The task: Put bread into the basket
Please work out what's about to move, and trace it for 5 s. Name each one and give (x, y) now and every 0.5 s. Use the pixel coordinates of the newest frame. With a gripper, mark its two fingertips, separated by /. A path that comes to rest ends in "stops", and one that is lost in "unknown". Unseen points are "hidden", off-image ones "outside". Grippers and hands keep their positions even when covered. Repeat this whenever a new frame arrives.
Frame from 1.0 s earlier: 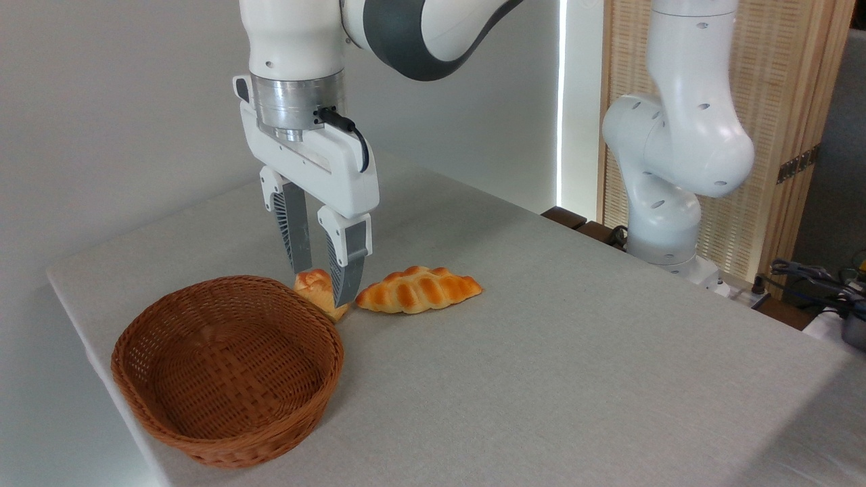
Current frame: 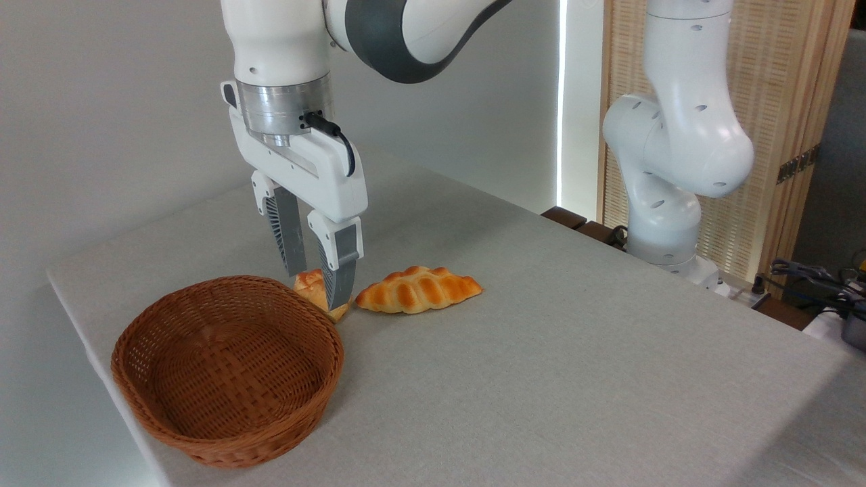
small square bread pastry: (322, 295) (322, 295) (322, 295) (321, 295) (317, 295) (317, 292) (317, 278) (292, 261) (261, 281) (245, 342) (216, 402)
robot gripper with gray fingers: (298, 275)/(337, 307) (296, 275)/(334, 307) (297, 268)/(335, 299) (312, 268)/(347, 296) (303, 280)/(336, 309) (306, 279)/(334, 304) (308, 263)/(334, 286) (285, 246)/(312, 273) (254, 265)/(284, 296) (243, 276)/(278, 310) (260, 269)/(298, 301)

